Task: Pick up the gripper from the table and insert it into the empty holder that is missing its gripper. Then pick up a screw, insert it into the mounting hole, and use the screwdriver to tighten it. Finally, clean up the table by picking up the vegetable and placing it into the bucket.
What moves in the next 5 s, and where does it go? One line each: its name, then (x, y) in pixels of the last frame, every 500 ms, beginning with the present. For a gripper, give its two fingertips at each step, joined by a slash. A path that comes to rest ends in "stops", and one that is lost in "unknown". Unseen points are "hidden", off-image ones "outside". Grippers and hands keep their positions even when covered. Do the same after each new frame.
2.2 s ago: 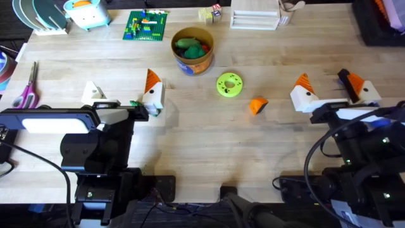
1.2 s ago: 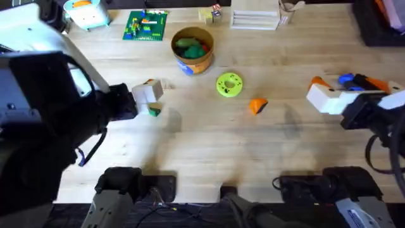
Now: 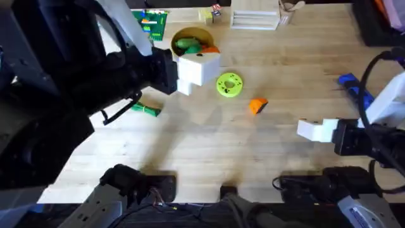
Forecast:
left gripper: (184, 52)/(216, 48) (177, 54)/(220, 64) (170, 56)/(223, 80) (168, 64)/(224, 97) (171, 83)/(221, 117) (171, 83)/(221, 117) (172, 84)/(222, 117) stops
right gripper: (302, 122)/(328, 120) (302, 122)/(328, 120) (302, 122)/(328, 120) (302, 122)/(328, 120) (302, 122)/(328, 120) (302, 122)/(328, 120) (300, 109)/(328, 106) (298, 96)/(328, 92) (293, 88)/(322, 82) (276, 99)/(293, 89) (258, 110)/(265, 97)

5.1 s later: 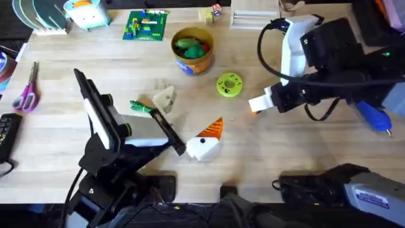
orange gripper fingertip: (258, 106) (258, 97) (239, 80) (202, 82) (185, 93) (178, 98) (178, 99) (179, 101) (180, 103) (184, 103) (187, 105)
left gripper: (173, 86)/(222, 117) (173, 86)/(222, 117) (173, 86)/(222, 117) (172, 86)/(221, 115) (169, 86)/(219, 112) (167, 87)/(216, 108) (169, 88)/(217, 110) (172, 89)/(220, 114) (175, 90)/(223, 118) (179, 92)/(225, 122) (182, 94)/(227, 127)
right gripper: (255, 113)/(259, 98) (255, 99)/(257, 92) (239, 81)/(241, 79) (203, 80)/(206, 85) (187, 89)/(191, 95) (181, 93)/(184, 99) (180, 94)/(184, 101) (181, 96)/(184, 102) (181, 97)/(185, 103) (182, 99)/(186, 106) (183, 96)/(188, 107)

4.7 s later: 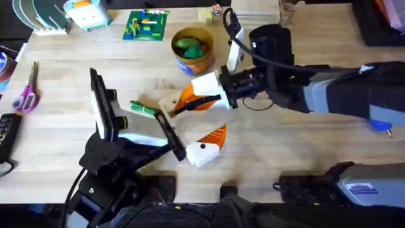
left gripper: (180, 92)/(226, 124) (184, 94)/(228, 129) (208, 102)/(229, 131) stops
right gripper: (182, 99)/(187, 107) (183, 94)/(189, 108) (202, 67)/(209, 83) (211, 79)/(217, 84) (219, 91)/(224, 86) (224, 98)/(228, 87) (223, 97)/(227, 88) (224, 95)/(227, 89) stops

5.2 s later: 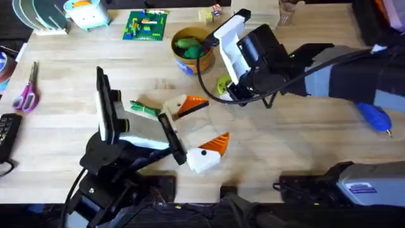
orange gripper fingertip: (190, 106) (190, 106) (190, 106) (190, 106) hidden (190, 106) (190, 106) hidden hidden (195, 111) (202, 119)
small black screw: hidden hidden hidden hidden hidden hidden hidden hidden hidden (182, 110) (187, 120)
left gripper: (208, 102)/(229, 132) (208, 102)/(229, 132) (208, 102)/(229, 132) (208, 102)/(229, 132) (208, 102)/(229, 132) (208, 102)/(229, 132) (208, 102)/(229, 132) (208, 102)/(229, 132) (209, 103)/(228, 131) (213, 108)/(225, 125) (219, 116)/(220, 117)
right gripper: (226, 92)/(228, 90) (227, 90)/(228, 87) (233, 66)/(235, 63) (194, 92)/(197, 89) (178, 110)/(180, 107) (177, 106)/(179, 103) (177, 106)/(180, 103) (176, 108)/(180, 102) (179, 113)/(191, 93) (209, 103)/(237, 60) (303, 102)/(333, 61)

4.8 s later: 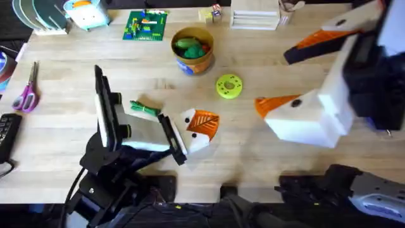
blue electric screwdriver: (366, 103) (366, 103) (366, 103) (366, 103) (366, 103) (366, 103) (366, 103) (366, 103) (364, 103) (362, 101) (381, 84)
right gripper: (256, 101)/(285, 57) (375, 103)/(404, 67) (341, 103)/(354, 80) (346, 100)/(355, 79) (348, 97)/(354, 79) (335, 97)/(342, 79) (340, 96)/(348, 79) (339, 97)/(347, 80) (343, 93)/(349, 81) (345, 89)/(349, 82) (366, 72)/(370, 64)

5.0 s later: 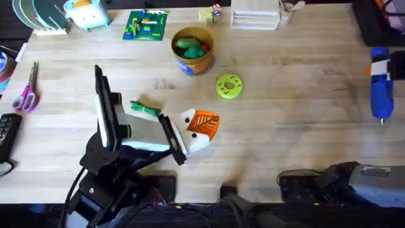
blue electric screwdriver: (381, 84) (404, 65) (332, 53) (260, 41) (200, 33) (190, 41) (184, 47) (180, 51) (176, 54) (176, 58) (175, 60)
right gripper: (366, 72)/(370, 64) outside outside outside (185, 9)/(194, 2) (173, 23)/(182, 10) (165, 34)/(174, 17) (161, 42)/(169, 25) (158, 50)/(165, 33) (158, 55)/(165, 37) (158, 58)/(165, 39)

